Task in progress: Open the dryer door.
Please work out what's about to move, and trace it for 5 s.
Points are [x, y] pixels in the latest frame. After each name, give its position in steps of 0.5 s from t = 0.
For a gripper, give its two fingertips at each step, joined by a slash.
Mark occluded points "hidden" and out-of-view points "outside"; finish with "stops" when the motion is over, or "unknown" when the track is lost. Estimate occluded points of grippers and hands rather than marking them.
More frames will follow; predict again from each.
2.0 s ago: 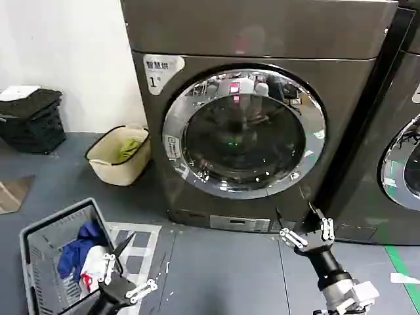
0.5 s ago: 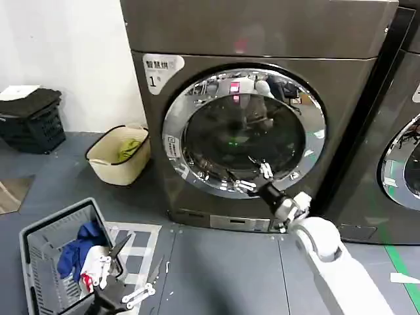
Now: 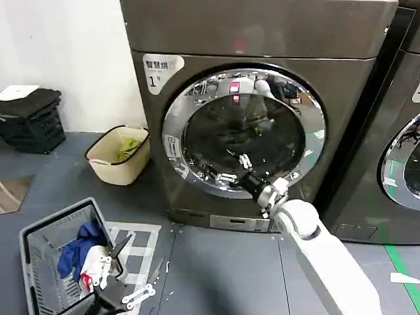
round chrome-rimmed dryer door: [244, 133] [244, 133] [244, 133] [244, 133] [243, 136] [241, 141] [241, 150] [246, 164] [250, 172] [253, 176] [256, 179]
left gripper: [133, 234]/[164, 257] [131, 234]/[163, 257] [129, 233]/[161, 256] [127, 233]/[159, 255] [119, 232]/[153, 254] [91, 228]/[131, 249] [78, 217]/[121, 232] [87, 198]/[123, 213] [115, 179]/[142, 199] [150, 161]/[171, 185] [190, 166]/[201, 204]
right gripper: [205, 168]/[226, 150] [187, 165]/[207, 146] [177, 165]/[196, 146] [167, 165]/[185, 146] [162, 170]/[180, 150] [164, 184]/[179, 160] [174, 208]/[181, 177] [192, 244]/[191, 204] [225, 261]/[223, 219] [268, 264]/[269, 224] [325, 255]/[347, 228]

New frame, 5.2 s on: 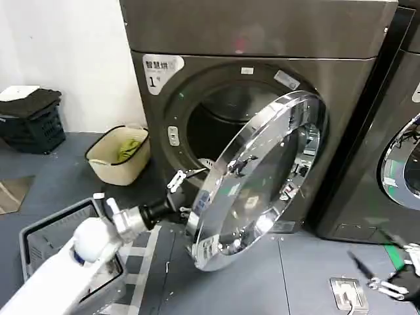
round chrome-rimmed dryer door: [257, 180] [279, 196] [324, 207] [365, 211] [392, 203] [401, 192] [402, 187] stops
left gripper: [206, 169]/[213, 211] [241, 175]/[253, 220] [279, 184]/[291, 228] [320, 193]/[331, 232] [354, 195]/[364, 231] [368, 194]/[377, 229] [351, 197]/[359, 232] [319, 202]/[325, 239] [288, 206]/[292, 246] [239, 213]/[240, 246] [177, 221]/[176, 242]

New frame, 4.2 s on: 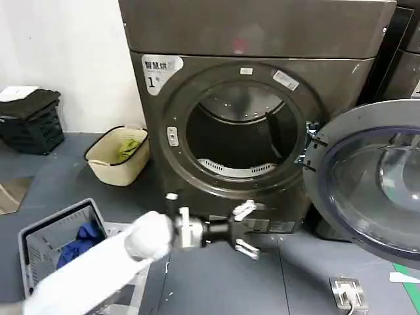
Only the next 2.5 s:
left gripper: [276, 208]/[278, 249] [214, 216]/[214, 245] [153, 224]/[151, 241] [100, 229]/[97, 236] [96, 226]/[93, 233] [95, 226]/[92, 233]

